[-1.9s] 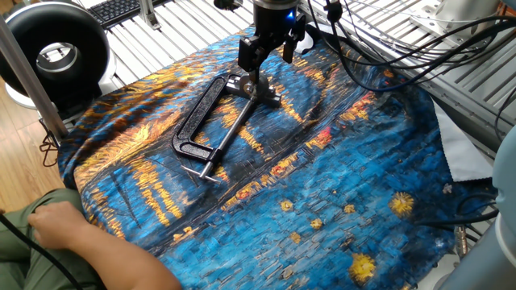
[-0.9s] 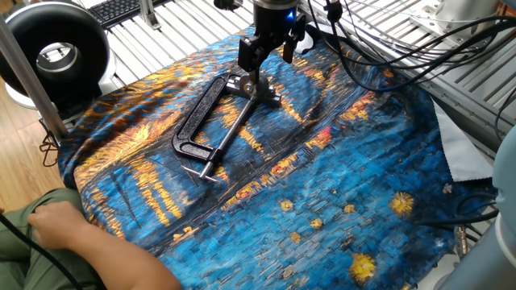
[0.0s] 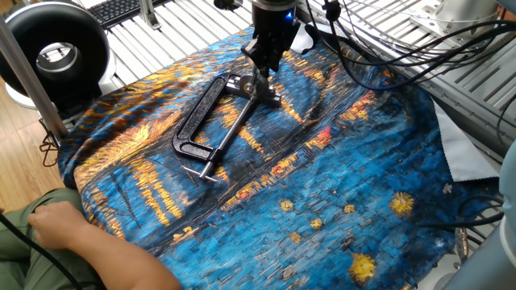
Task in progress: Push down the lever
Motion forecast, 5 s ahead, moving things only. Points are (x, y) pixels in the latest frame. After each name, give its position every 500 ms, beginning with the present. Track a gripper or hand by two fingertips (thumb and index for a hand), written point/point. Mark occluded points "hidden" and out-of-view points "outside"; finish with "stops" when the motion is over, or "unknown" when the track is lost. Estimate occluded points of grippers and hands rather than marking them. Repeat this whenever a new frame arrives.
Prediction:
gripper: (269, 74)/(269, 74) (269, 74)/(270, 74) (276, 77)/(276, 77) (292, 80)/(293, 80) (298, 81)/(298, 81) (296, 83)/(296, 82) (295, 83)/(295, 83) (294, 80)/(294, 79) (292, 78)/(292, 78) (295, 77)/(295, 77) (289, 73)/(289, 73)

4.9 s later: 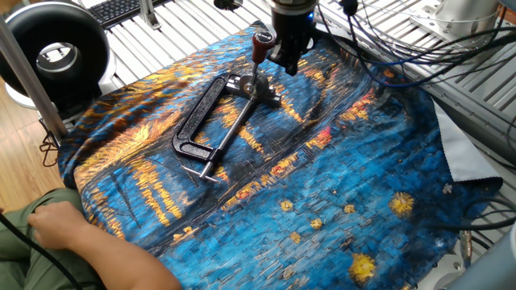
metal lever with wooden handle: (256, 74) (256, 74) (250, 70) (245, 68) (244, 70) (241, 69) (238, 67) (233, 67) (228, 67) (224, 69) (221, 70)
black C-clamp: (213, 126) (213, 126) (210, 124) (208, 123) (204, 122) stops
human hand: (35, 234)/(31, 217) (35, 234)/(31, 217) (36, 219)/(41, 204) (156, 168)/(171, 156) (183, 154)/(203, 141) stops
gripper: (291, 74)/(291, 74) (279, 68)/(279, 68) (270, 62)/(270, 62) (265, 59)/(265, 59) (271, 53)/(271, 53) (260, 51)/(260, 51) (245, 54)/(246, 54) (227, 49)/(227, 49) (210, 48)/(210, 48) (195, 48)/(196, 48) (190, 52)/(190, 51)

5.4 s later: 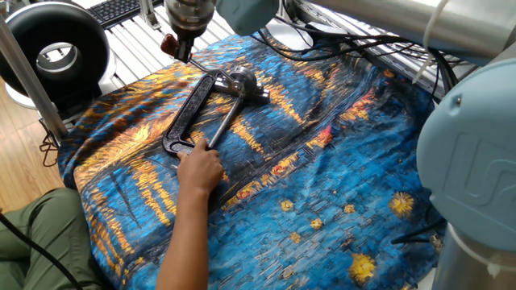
metal lever with wooden handle: (219, 72) (221, 73) (222, 74) (222, 74) (221, 75) (220, 77) (220, 80) (219, 83) stops
gripper: (186, 54)/(186, 54) (193, 59)/(193, 59) (208, 72)/(208, 72) (210, 69)/(210, 68) (202, 68)/(202, 68) (197, 68)/(197, 68) (191, 72)/(191, 71) (192, 79)/(192, 79) (193, 84)/(193, 84) (194, 86)/(194, 86) (198, 81)/(198, 81)

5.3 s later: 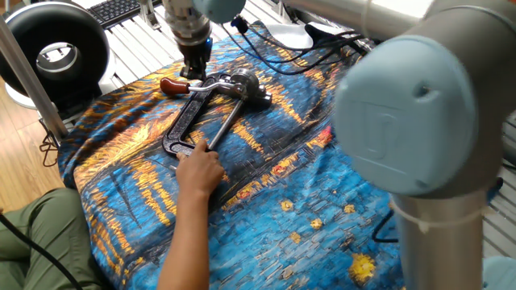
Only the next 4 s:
human hand: (180, 154)/(203, 139) (185, 153)/(203, 143) (179, 173)/(204, 155) (158, 192)/(169, 180) (159, 192)/(170, 180) (160, 192)/(172, 180) (164, 187)/(172, 176) (167, 186)/(174, 175) (169, 186)/(179, 174)
gripper: (202, 79)/(202, 79) (208, 81)/(208, 80) (197, 81)/(197, 80) (205, 76)/(205, 76) (195, 74)/(195, 74) (181, 68)/(181, 67) (203, 50)/(203, 50) (228, 33)/(228, 33) (231, 36)/(231, 36)

